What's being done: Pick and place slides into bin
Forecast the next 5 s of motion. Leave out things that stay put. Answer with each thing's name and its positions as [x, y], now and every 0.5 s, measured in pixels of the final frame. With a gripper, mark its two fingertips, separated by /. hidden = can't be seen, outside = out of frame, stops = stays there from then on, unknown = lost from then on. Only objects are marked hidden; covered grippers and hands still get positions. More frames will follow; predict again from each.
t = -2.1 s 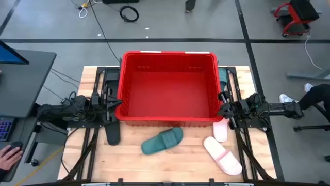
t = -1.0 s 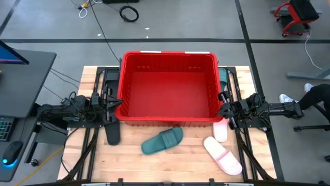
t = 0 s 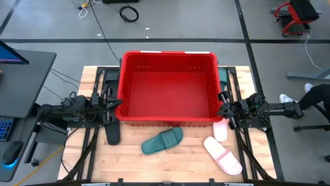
right gripper: [217, 114]/[217, 113] [217, 113]/[217, 111] [217, 111]/[217, 110] [219, 104]/[219, 102] [219, 110]/[219, 108] [216, 152]/[214, 150] [224, 164]/[219, 162] [230, 165]/[222, 163] [228, 158]/[219, 160] [227, 157]/[220, 160] [226, 160]/[222, 162]

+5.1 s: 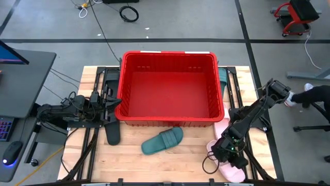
pink slide: [226, 161] [216, 166] [199, 126] [196, 111] [194, 95] [193, 87] [195, 89] [197, 91] [198, 94] stops
left gripper: [122, 100]/[122, 101] [122, 100]/[122, 101] [115, 98]/[115, 100] [119, 91]/[119, 93] [122, 84]/[122, 86] [124, 80]/[124, 82] stops
right gripper: [226, 160]/[223, 162] [219, 166]/[216, 167] [203, 127]/[201, 127] [199, 112]/[197, 112] [196, 97]/[193, 97] [194, 89]/[192, 89] [196, 90]/[193, 90] [198, 92]/[195, 92] [199, 94]/[196, 94] [202, 93]/[195, 93] [203, 87]/[193, 87]

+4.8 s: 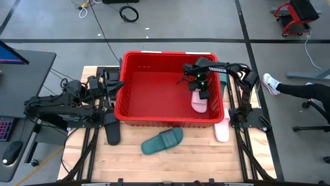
pink slide: [200, 95] [200, 95] [200, 95] [200, 95] [200, 95] [200, 95] [194, 96] stops
red plastic bin: [169, 88] [169, 88] [169, 88] [169, 88] [169, 88] [169, 88] [163, 89] stops
right gripper: [204, 92]/[194, 92] [202, 81]/[190, 81] [220, 82]/[210, 80] [228, 92]/[222, 88] [233, 101]/[230, 97] [228, 104]/[225, 100] [221, 103]/[219, 101] [221, 107]/[220, 104] [223, 112]/[221, 108] [224, 120]/[220, 116] [227, 126]/[219, 122]

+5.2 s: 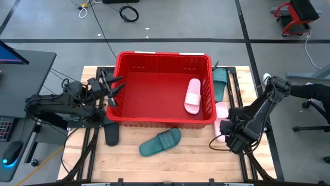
pink slide: [222, 122] [222, 122] [222, 122] [228, 134] [238, 153] [207, 111] [193, 96] [178, 82] [176, 75] [177, 72] [178, 71]
left gripper: [123, 77]/[125, 83] [123, 78]/[126, 84] [123, 78]/[126, 84] [123, 78]/[126, 85] [124, 77]/[126, 84] [137, 77]/[139, 87] [149, 77]/[150, 86] [160, 77]/[161, 85] [169, 76]/[170, 85] [175, 79]/[176, 85] [175, 80]/[176, 83]
right gripper: [229, 127]/[220, 124] [225, 117]/[217, 118] [224, 115]/[220, 116] [228, 128]/[225, 128] [235, 148]/[233, 147] [211, 103]/[211, 101] [196, 88]/[196, 86] [182, 73]/[182, 70] [180, 67]/[180, 64] [182, 66]/[182, 61] [189, 70]/[190, 61]

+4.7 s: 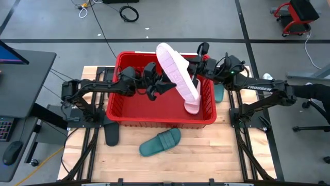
pink slide: [178, 72] [178, 70] [187, 75] [192, 82] [192, 85] [194, 86] [194, 89] stops
left gripper: [175, 82]/[176, 85] [175, 79]/[176, 82] [183, 81]/[184, 84] [188, 86]/[188, 88] [188, 88]/[189, 91] [191, 88]/[191, 91] [192, 91]/[192, 94] [193, 89]/[192, 94] [194, 85]/[193, 93] [192, 82]/[190, 92] [190, 79]/[188, 90]
right gripper: [182, 67]/[183, 60] [194, 72]/[195, 62] [205, 73]/[208, 62] [209, 73]/[213, 62] [209, 74]/[213, 62] [206, 76]/[210, 64] [204, 76]/[208, 66] [201, 77]/[205, 67] [199, 76]/[204, 67] [212, 74]/[214, 66] [218, 76]/[223, 69]

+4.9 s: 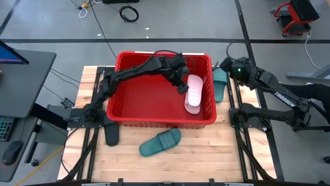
green slide: [219, 85] [219, 85] [219, 85] [223, 80] [228, 74] [223, 70] [202, 67] [181, 65] [164, 70] [163, 81] [169, 90]
left gripper: [190, 79]/[188, 89] [189, 81]/[187, 92] [189, 81]/[186, 94] [186, 83]/[183, 95] [184, 84]/[181, 96] [177, 81]/[174, 91] [163, 73]/[161, 80] [148, 64]/[148, 68] [133, 61]/[133, 63] [129, 66]/[129, 68] [131, 73]/[131, 75]
right gripper: [217, 74]/[222, 67] [220, 84]/[225, 76] [219, 82]/[222, 79] [224, 77]/[226, 74] [228, 72]/[231, 69] [223, 68]/[225, 66] [201, 65]/[203, 63] [180, 63]/[182, 60] [162, 68]/[164, 66] [160, 78]/[162, 76] [166, 87]/[168, 85]

